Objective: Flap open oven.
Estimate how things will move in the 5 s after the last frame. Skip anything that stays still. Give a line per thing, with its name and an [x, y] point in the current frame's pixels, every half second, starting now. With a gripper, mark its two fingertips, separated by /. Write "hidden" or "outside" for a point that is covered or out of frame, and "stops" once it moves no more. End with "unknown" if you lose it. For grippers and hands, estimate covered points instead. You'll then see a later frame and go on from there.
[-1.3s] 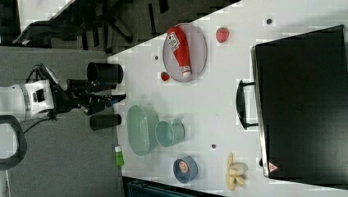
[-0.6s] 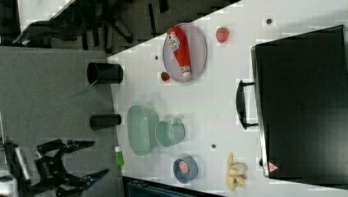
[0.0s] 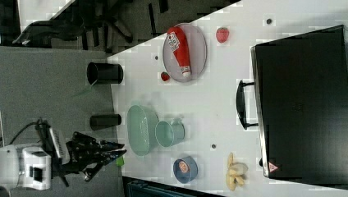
oven door with black handle: [254, 105] [254, 105] [254, 105] [254, 105] [254, 105] [254, 105] [252, 105] [249, 104] [245, 103] stops
robot gripper: [125, 145]/[127, 151] [157, 134]/[159, 138] [190, 122]/[190, 126] [216, 114]/[215, 117] [232, 111]/[232, 113] [249, 108]/[248, 110] [252, 107]/[250, 108] [244, 108]/[242, 109] [235, 108]/[234, 110] [233, 109]/[232, 110] [211, 104]/[210, 106]

